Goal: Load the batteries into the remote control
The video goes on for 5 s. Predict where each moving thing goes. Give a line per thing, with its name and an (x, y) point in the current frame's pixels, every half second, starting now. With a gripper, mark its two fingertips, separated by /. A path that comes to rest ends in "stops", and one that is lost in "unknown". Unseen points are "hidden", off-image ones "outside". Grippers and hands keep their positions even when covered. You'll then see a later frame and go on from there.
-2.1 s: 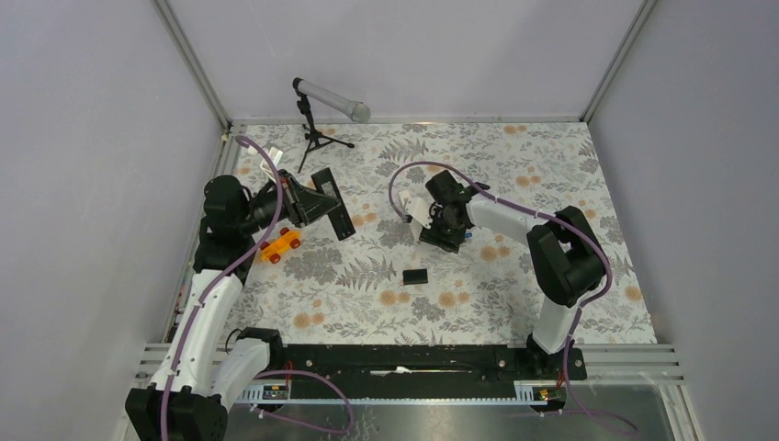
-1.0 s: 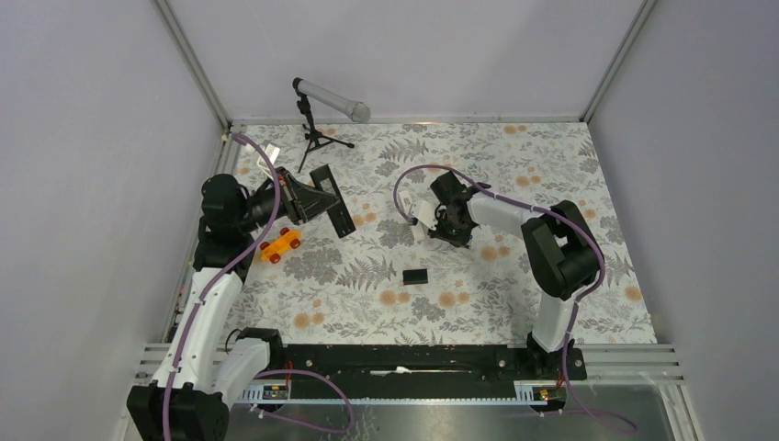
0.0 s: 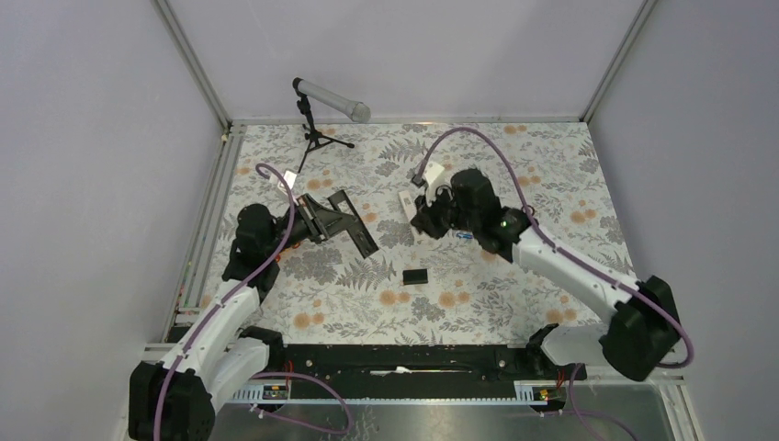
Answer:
black remote control: (353, 223) (359, 224) (363, 225) (364, 226) (363, 227) (362, 225) (363, 224) (364, 222) (358, 213) (358, 208) (358, 206)
robot's left gripper: (355, 217)/(356, 216) (364, 217)/(365, 216) (367, 219)/(367, 219) (368, 221)/(369, 221) (368, 220)/(368, 219) (368, 219)/(368, 219) (367, 218)/(368, 218) (367, 214)/(367, 214) (359, 204)/(360, 204) stops
robot's right gripper: (411, 222)/(413, 220) (377, 236)/(379, 233) (368, 235)/(370, 232) (371, 237)/(373, 234) (370, 238)/(372, 236) (370, 245)/(374, 240) (364, 244)/(375, 229) (363, 217)/(394, 199) (381, 201)/(407, 210) (363, 211)/(378, 228) (360, 217)/(372, 231)

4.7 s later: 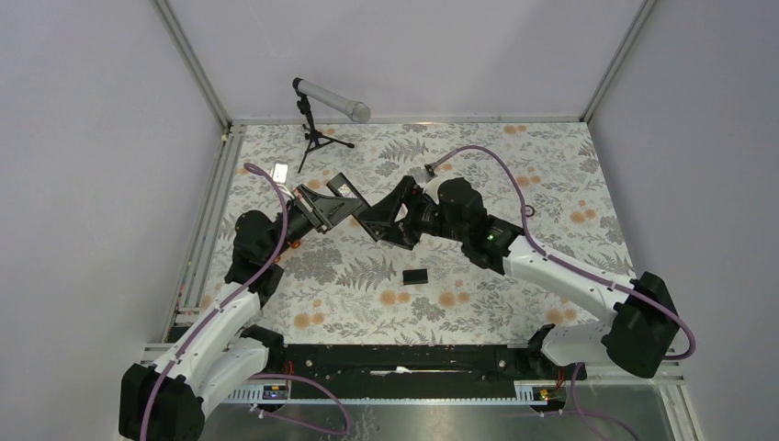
black remote control: (358, 206) (358, 206) (358, 206) (349, 211) (339, 216) (335, 217) (334, 214) (332, 210) (331, 207) (346, 221) (362, 237)
small battery: hidden hidden hidden (364, 231) (353, 236) (349, 237) (347, 233) (346, 230) (346, 227) (359, 241) (373, 257)
small blue battery: hidden hidden hidden (465, 236) (465, 236) (465, 236) (465, 236) (465, 236) hidden hidden (407, 230)
robot's left gripper: (359, 199)/(360, 199) (360, 199)/(360, 199) (359, 200)/(360, 199) (350, 199)/(351, 198) (340, 212)/(341, 211) (337, 209)/(338, 209) (334, 207)/(336, 206) (334, 204)/(335, 203) (333, 201)/(334, 199) (332, 206)/(333, 205) (362, 227)/(364, 226)
robot's right gripper: (360, 216)/(373, 232) (360, 221)/(369, 232) (358, 219)/(369, 234) (386, 206)/(407, 211) (440, 233)/(468, 216) (464, 245)/(479, 221) (465, 235)/(472, 226) (464, 237)/(472, 226) (469, 233)/(470, 231) (461, 209)/(461, 209) (422, 232)/(422, 232)

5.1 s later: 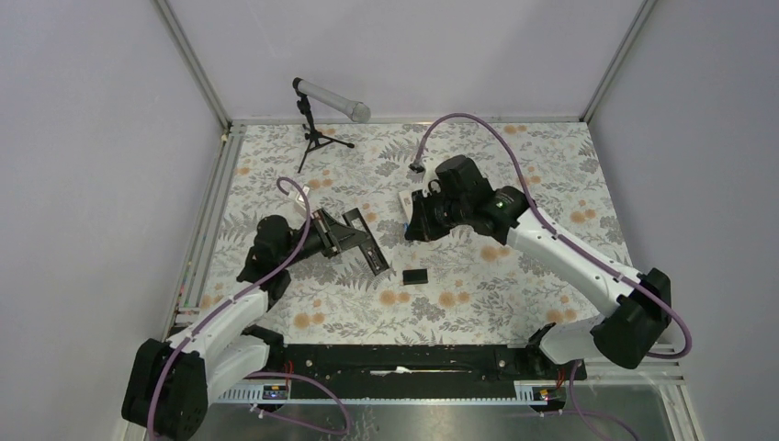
small blue battery: (407, 230) (392, 246) hidden hidden hidden hidden hidden hidden hidden hidden hidden
robot's right gripper: (408, 236)/(408, 236) (382, 256)/(383, 256) (380, 262)/(381, 261) (384, 259)/(385, 259) (384, 260)/(386, 259) (385, 261)/(387, 259) (383, 262)/(388, 258) (381, 260)/(386, 257) (383, 258)/(385, 256) (387, 265)/(389, 264) (384, 264)/(386, 263)

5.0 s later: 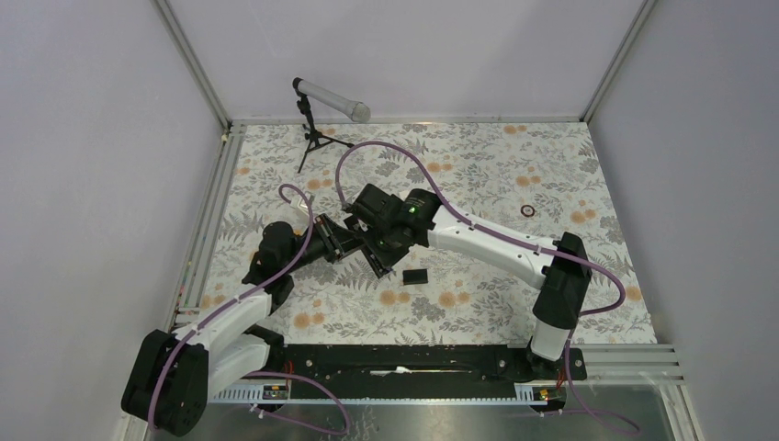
black remote control: (366, 246) (367, 245) (368, 242) (366, 236) (363, 230) (361, 228) (359, 229) (359, 227) (357, 222) stops
small battery: hidden hidden (379, 259) (379, 253) (376, 245) (374, 242) (373, 243) (372, 241) (370, 234) (369, 231) (366, 227)
small blue battery: hidden hidden (382, 257) (382, 251) (380, 243) (378, 240) (376, 241) (375, 239) (372, 231) (371, 228) (369, 224)
robot's left gripper: (370, 239)/(371, 238) (370, 239)/(371, 238) (368, 237)/(369, 235) (367, 230)/(368, 228) (363, 222)/(362, 220) (361, 220)/(360, 217) (360, 222)/(360, 219) (360, 219)/(359, 217) (359, 215)/(358, 212) stops
robot's right gripper: (384, 264)/(386, 262) (382, 265)/(388, 260) (375, 246)/(395, 236) (385, 246)/(407, 246) (374, 233)/(395, 240) (373, 232)/(384, 237) (371, 234)/(379, 238) (366, 232)/(385, 243) (375, 232)/(388, 240) (373, 226)/(379, 231) (369, 227)/(372, 230)

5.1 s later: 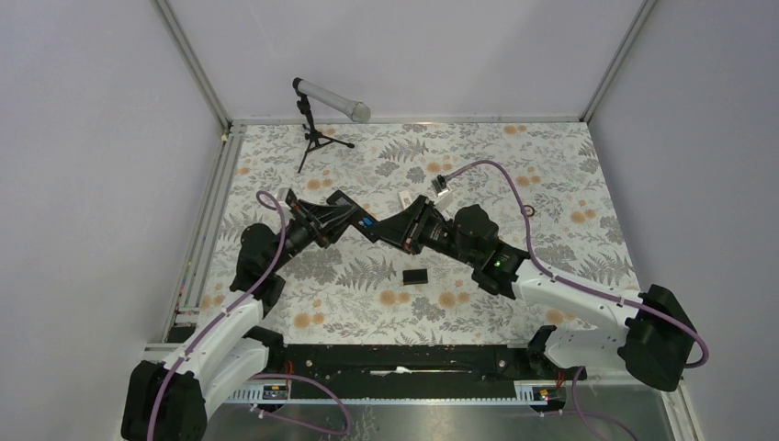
black remote control: (354, 216) (355, 212) (357, 213) (358, 214) (356, 215) (357, 214) (355, 213) (333, 219) (306, 227) (299, 225) (300, 223)
small battery: (365, 225) (367, 222) (369, 225) (370, 228) (369, 230) (371, 233) (371, 233) (348, 238) (321, 244) (314, 240) (314, 236)
small blue battery: (368, 223) (370, 220) (372, 223) (373, 225) (372, 227) (375, 231) (375, 231) (351, 235) (324, 242) (317, 237) (318, 234)
robot's left gripper: (357, 209)/(356, 206) (358, 204)/(357, 201) (360, 204)/(359, 202) (360, 207)/(360, 205) (359, 209)/(359, 207) (359, 207)/(359, 205) (358, 206)/(358, 204) (333, 213)/(334, 211) (305, 224)/(307, 221) (299, 220)/(301, 217) (300, 217)/(301, 215)
robot's right gripper: (369, 227)/(371, 230) (370, 224)/(379, 236) (370, 227)/(381, 235) (375, 230)/(377, 232) (371, 231)/(381, 239) (369, 223)/(379, 229) (366, 221)/(374, 226) (389, 224)/(410, 214) (416, 280)/(427, 252) (427, 290)/(431, 261) (423, 287)/(425, 262)

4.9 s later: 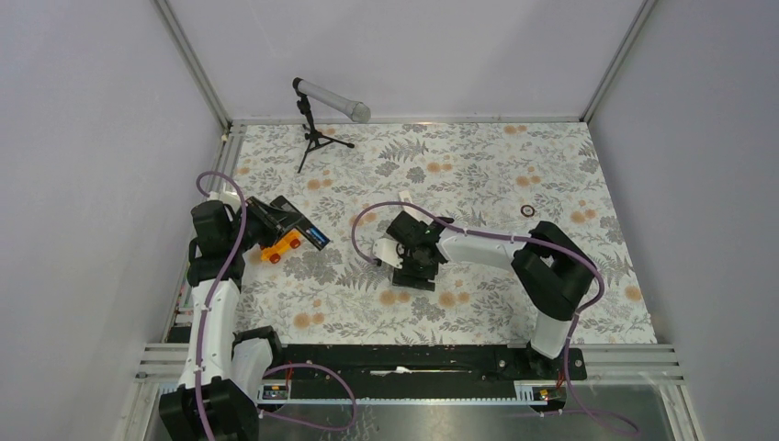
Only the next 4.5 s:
black remote control: (299, 223) (301, 223) (310, 240) (340, 252) (347, 248) (351, 247) (354, 249) stops
small battery: (314, 236) (316, 238) (325, 254) (352, 269) (359, 264) hidden hidden hidden hidden hidden
small blue battery: (318, 234) (319, 235) (327, 251) (356, 265) (362, 260) hidden hidden hidden hidden hidden
black battery cover: (415, 277) (410, 277) (410, 272) (406, 264) (395, 261) (384, 260) (375, 260) (371, 262) stops
robot's left gripper: (300, 217)/(301, 215) (301, 218)/(302, 215) (310, 234)/(311, 232) (341, 248)/(342, 246) (346, 239)/(347, 238) (354, 245)/(356, 244) stops
robot's right gripper: (424, 287)/(426, 262) (419, 281)/(421, 268) (416, 276)/(420, 263) (409, 269)/(415, 257) (395, 266)/(405, 257) (376, 267)/(386, 259) (371, 270)/(382, 261) (370, 273)/(381, 265) stops

